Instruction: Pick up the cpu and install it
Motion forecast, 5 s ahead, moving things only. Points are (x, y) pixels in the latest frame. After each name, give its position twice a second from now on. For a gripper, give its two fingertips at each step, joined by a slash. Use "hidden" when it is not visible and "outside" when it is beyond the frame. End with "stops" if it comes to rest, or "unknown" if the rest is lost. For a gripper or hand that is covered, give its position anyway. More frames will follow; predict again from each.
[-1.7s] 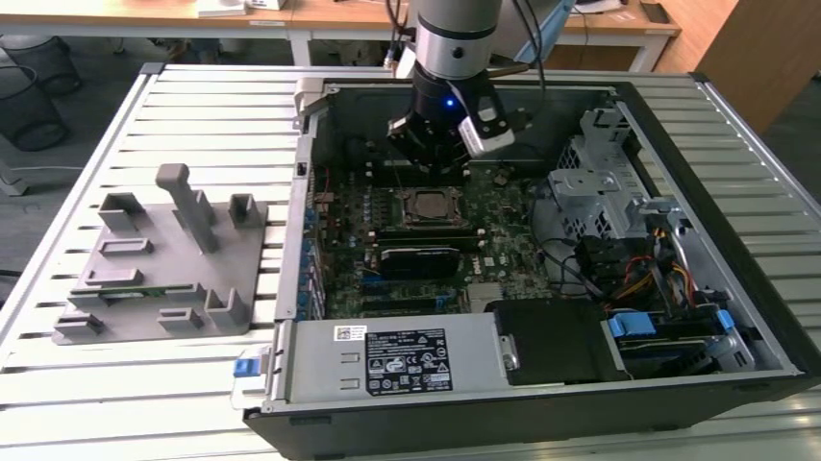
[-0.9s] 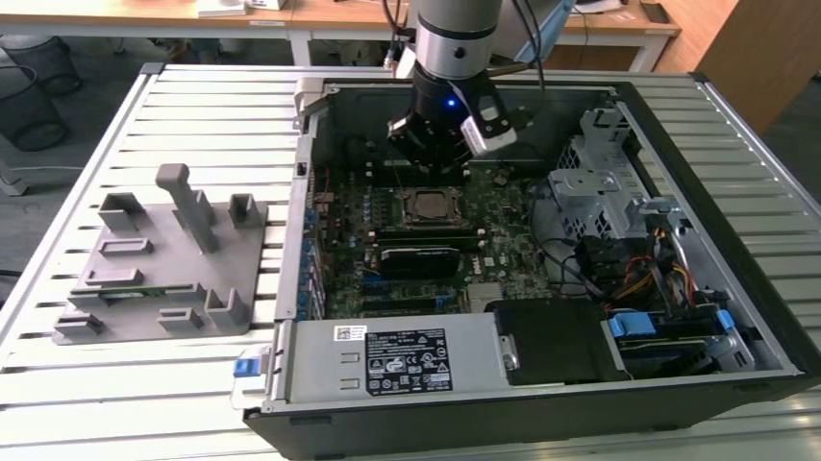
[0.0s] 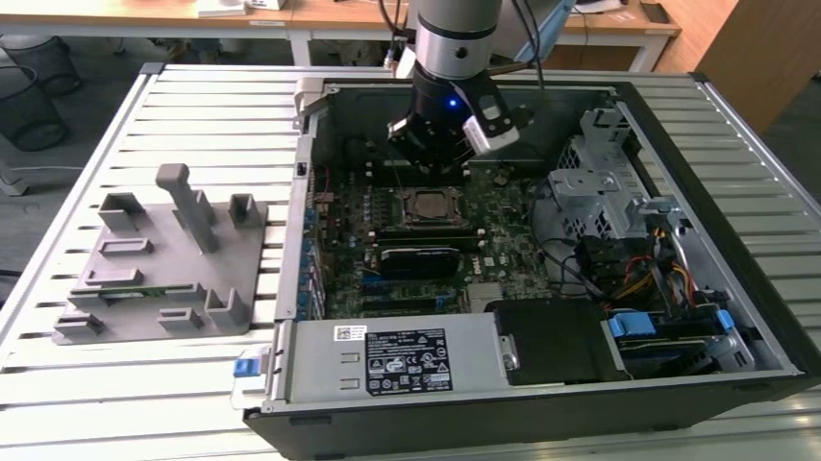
gripper: (432, 190)/(431, 190) (432, 190)/(431, 190) (432, 190)/(431, 190) (431, 190)/(431, 191) (429, 191)/(428, 191) (426, 191)/(426, 191) (419, 191)/(418, 191) (404, 191)/(403, 191) (396, 191)/(396, 191) (388, 191)/(388, 191) (384, 188)/(384, 188)

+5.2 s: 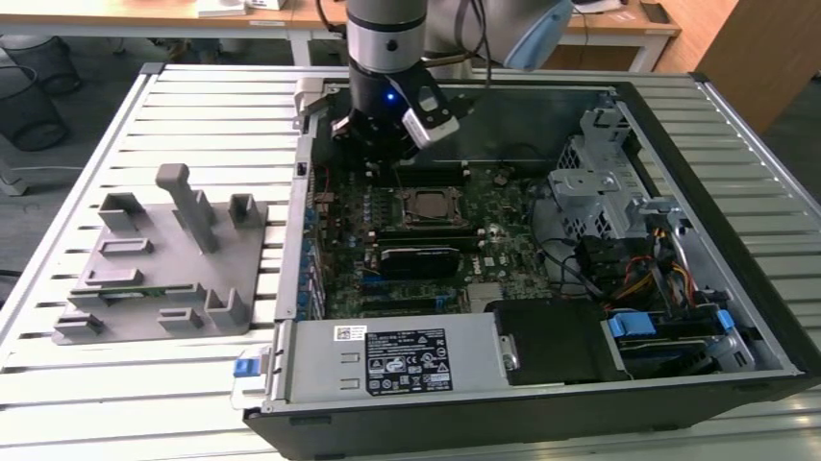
gripper: (384, 186)/(384, 186) (383, 181)/(383, 181) (383, 175)/(383, 175) (383, 174)/(383, 174) (383, 172)/(383, 172) (387, 172)/(386, 172) (392, 171)/(392, 171) (395, 171)/(395, 171) stops

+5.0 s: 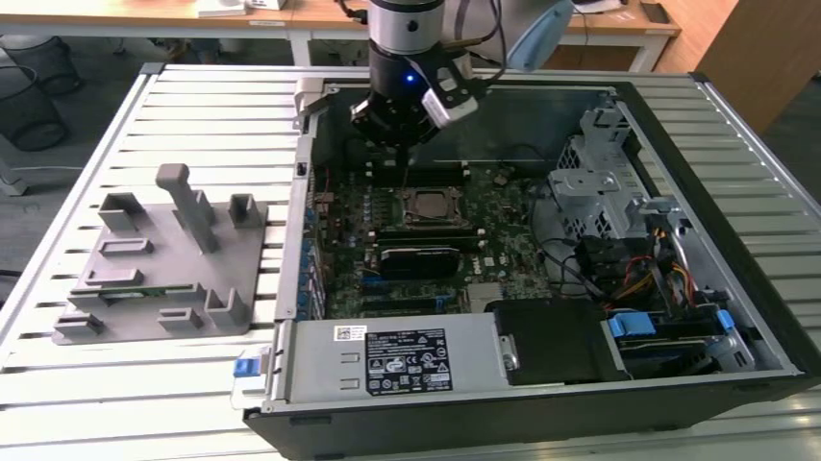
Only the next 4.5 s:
metal CPU socket lever: (407, 174) (425, 179) stops

